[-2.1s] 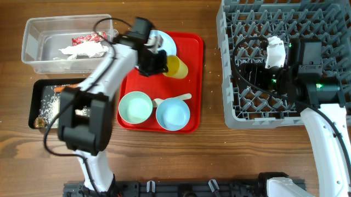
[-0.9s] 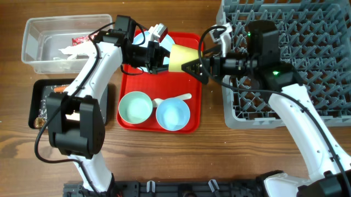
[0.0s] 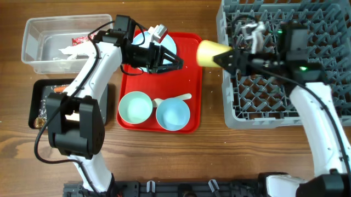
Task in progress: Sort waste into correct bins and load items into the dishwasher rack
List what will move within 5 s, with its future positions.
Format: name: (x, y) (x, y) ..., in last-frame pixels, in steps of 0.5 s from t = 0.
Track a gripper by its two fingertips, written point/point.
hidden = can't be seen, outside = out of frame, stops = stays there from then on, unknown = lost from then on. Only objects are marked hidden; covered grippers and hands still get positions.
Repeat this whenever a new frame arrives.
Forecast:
yellow cup: (212, 54) (264, 95) (267, 101) (266, 107) stops
light blue bowl: (173, 114) (173, 114) (173, 114) (173, 114) (173, 114) (173, 114) (172, 110) (224, 61) (256, 31) (255, 24) (246, 33)
robot's left gripper: (182, 65)/(183, 62) (168, 74)/(174, 73) (165, 76)/(173, 75) (165, 76)/(173, 75) (159, 73)/(168, 71) (124, 63)/(141, 61) (118, 64)/(145, 60) stops
robot's right gripper: (215, 59)/(225, 58) (263, 94)/(283, 101) (265, 99)/(285, 106) (254, 95)/(280, 103) (218, 78)/(241, 79) (183, 101)/(198, 101) (187, 112)/(188, 112) (244, 69)/(244, 69) (275, 24)/(275, 23) (263, 15)/(263, 15) (253, 23)/(258, 19)

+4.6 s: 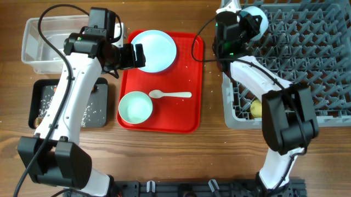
light blue bowl: (253, 23) (244, 36) (238, 43) stops
mint green bowl: (135, 107) (135, 107) (135, 107) (136, 107) (138, 107) (140, 107) (149, 106) hidden (263, 63) (258, 65) (252, 70)
robot's left gripper: (118, 64)/(144, 60) (118, 64)/(144, 60) (118, 64)/(145, 60) (118, 63)/(144, 59) (69, 73)/(87, 52) (67, 78)/(84, 55) (86, 73)/(106, 54) (100, 69)/(122, 53) stops
robot's right gripper: (260, 17)/(260, 17) (245, 26)/(254, 18) (225, 32)/(243, 18) (175, 63)/(200, 55) (153, 93)/(169, 92) (152, 105)/(158, 105) (180, 93)/(180, 93) (279, 64)/(279, 64) (273, 56)/(274, 56) (256, 64)/(262, 59) (234, 80)/(248, 66)

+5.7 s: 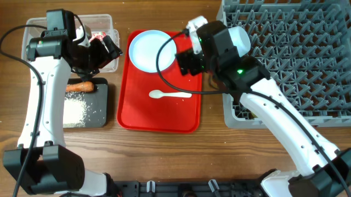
light blue plate: (153, 51) (153, 51) (154, 54) (160, 72) (180, 62) (254, 19) (293, 20) (276, 29) (273, 29) stops
white plastic spoon: (170, 95) (170, 95) (170, 95) (170, 98) (171, 102) stops
robot's right gripper: (177, 55)/(203, 42) (163, 56)/(180, 58) (171, 65)/(177, 67) (183, 77)/(183, 77) (194, 60)/(194, 60) (292, 22)/(292, 22) (299, 12)/(299, 12) (272, 25)/(299, 14) (193, 51)/(219, 40) (165, 89)/(186, 93) (164, 101)/(178, 104)

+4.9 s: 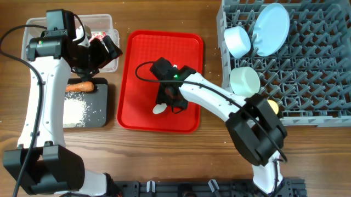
white plastic spoon: (171, 102) (172, 101) (177, 96) (173, 95) (172, 95) (171, 97) (147, 101) (128, 104) stops
robot's left gripper: (100, 69)/(122, 53) (100, 69)/(122, 53) (100, 69)/(122, 53) (100, 69)/(122, 53) (100, 69)/(122, 53) (100, 69)/(122, 53) (100, 69)/(122, 53) (100, 69)/(122, 53) (100, 69)/(122, 53) (99, 67)/(120, 51) (60, 82)/(77, 58)
robot's right gripper: (163, 101)/(178, 104) (172, 100)/(175, 100) (176, 95)/(178, 95) (178, 86)/(179, 86) (169, 84)/(187, 84) (167, 101)/(176, 101) (171, 100)/(171, 100) (150, 88)/(162, 87) (125, 97)/(138, 93) (127, 94)/(140, 91) (126, 95)/(137, 93)

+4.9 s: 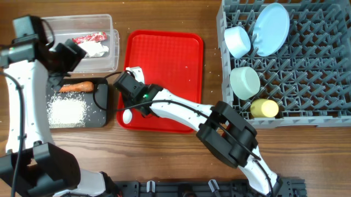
white plastic spoon: (128, 104) (133, 104) (141, 100) (158, 90) (207, 62) (274, 68) (267, 76) stops
robot's left gripper: (66, 79)/(84, 56) (56, 85)/(72, 61) stops
robot's right gripper: (127, 95)/(138, 93) (129, 104)/(137, 102) (148, 99)/(151, 99) (158, 100)/(160, 99) (217, 58)/(220, 57) (274, 65)/(277, 64) (268, 68)/(291, 68) (276, 74)/(314, 77) (291, 69)/(331, 76) (260, 99)/(285, 104) (260, 98)/(285, 103)

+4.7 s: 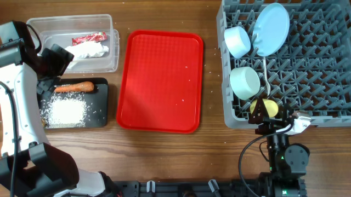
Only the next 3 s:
robot's left gripper: (56, 86)/(72, 61) (55, 86)/(71, 61) (78, 63)/(105, 53) (100, 109)/(124, 106) (97, 105)/(123, 104) stops

